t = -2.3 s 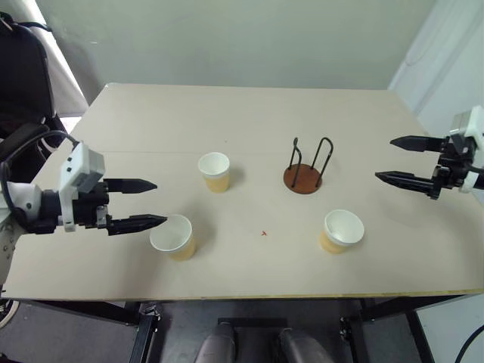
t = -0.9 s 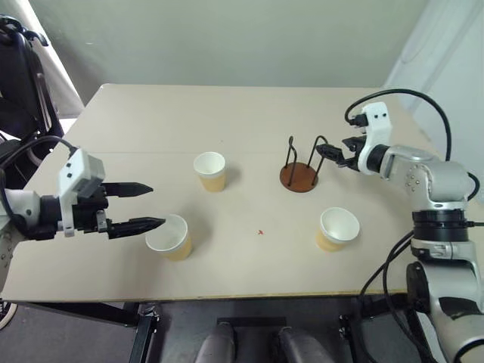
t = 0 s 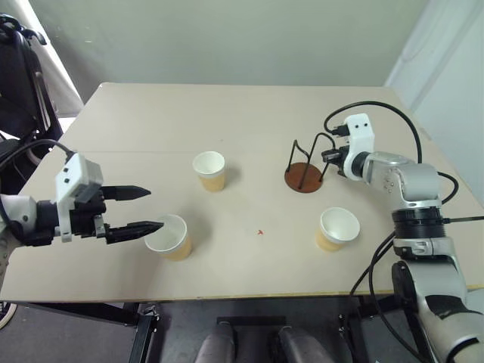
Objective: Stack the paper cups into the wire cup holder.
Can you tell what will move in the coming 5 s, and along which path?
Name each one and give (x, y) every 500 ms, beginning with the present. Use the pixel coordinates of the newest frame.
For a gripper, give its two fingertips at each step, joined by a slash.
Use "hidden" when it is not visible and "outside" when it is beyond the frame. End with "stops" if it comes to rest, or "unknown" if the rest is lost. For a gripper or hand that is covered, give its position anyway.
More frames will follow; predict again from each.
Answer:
wire cup holder with wooden base: (307, 166) (278, 180) (259, 217) (259, 227) stops
yellow and white paper cup: (337, 229) (335, 229) (335, 228) (335, 228) (335, 228) (337, 230) (335, 229) (335, 228) (321, 194) (286, 167) (272, 200)
left gripper: (151, 193)/(164, 224) (151, 193)/(164, 224) (149, 193)/(163, 225) (157, 191)/(166, 226) (164, 199)/(168, 239) (172, 193)/(174, 234) (175, 194)/(176, 233) (171, 196)/(173, 235) (167, 195)/(171, 235) (165, 196)/(169, 236) (162, 200)/(167, 241)
right gripper: (322, 154)/(322, 157) (292, 161)/(291, 164) (268, 192)/(267, 196) (265, 201)/(264, 205) (264, 195)/(263, 215) (323, 155)/(316, 192) (334, 196)/(333, 237) (330, 229)/(332, 252) (324, 197)/(322, 207) (302, 159)/(299, 177) (289, 168)/(292, 201)

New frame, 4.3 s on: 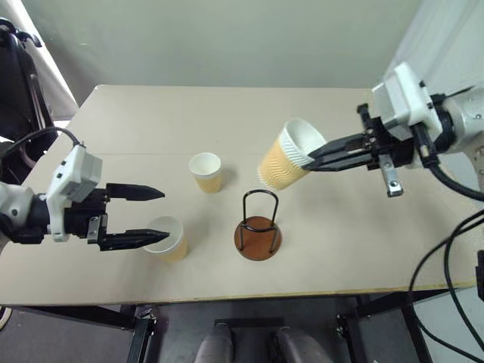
yellow and white paper cup: (291, 154) (277, 187) (264, 219) (264, 226) (259, 226) (257, 226) (261, 226) (263, 227) stops
yellow and white paper cup: (167, 239) (168, 239) (168, 238) (169, 238) (160, 239) (161, 235) (194, 206) (264, 175) (262, 200) (267, 218) (267, 219)
left gripper: (166, 195)/(170, 234) (163, 199)/(168, 239) (161, 202)/(165, 243) (160, 216)/(160, 256) (154, 232)/(151, 269) (161, 238)/(159, 258) (190, 216)/(193, 219) (252, 184)/(255, 190) (250, 200)/(253, 213) (262, 201)/(244, 225) (220, 140)/(219, 173)
right gripper: (307, 155)/(301, 167) (294, 164)/(295, 191) (282, 173)/(289, 215) (339, 166)/(341, 205) (367, 169)/(370, 211) (386, 170)/(387, 214) (392, 172)/(392, 218) (397, 173)/(396, 223) (401, 172)/(396, 221) (399, 172)/(393, 221) (396, 172)/(389, 219)

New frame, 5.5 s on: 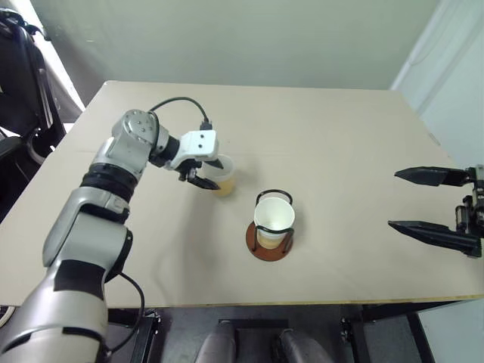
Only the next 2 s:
yellow and white paper cup: (219, 175) (216, 174) (268, 164) (274, 190) (277, 210)
left gripper: (224, 169)/(220, 188) (217, 176)/(219, 181) (260, 163)/(262, 173) (272, 172)/(265, 195) (284, 171)/(265, 210)
right gripper: (394, 175)/(388, 222) (396, 172)/(388, 221) (405, 178)/(399, 227) (404, 179)/(398, 229) (404, 181)/(396, 230)

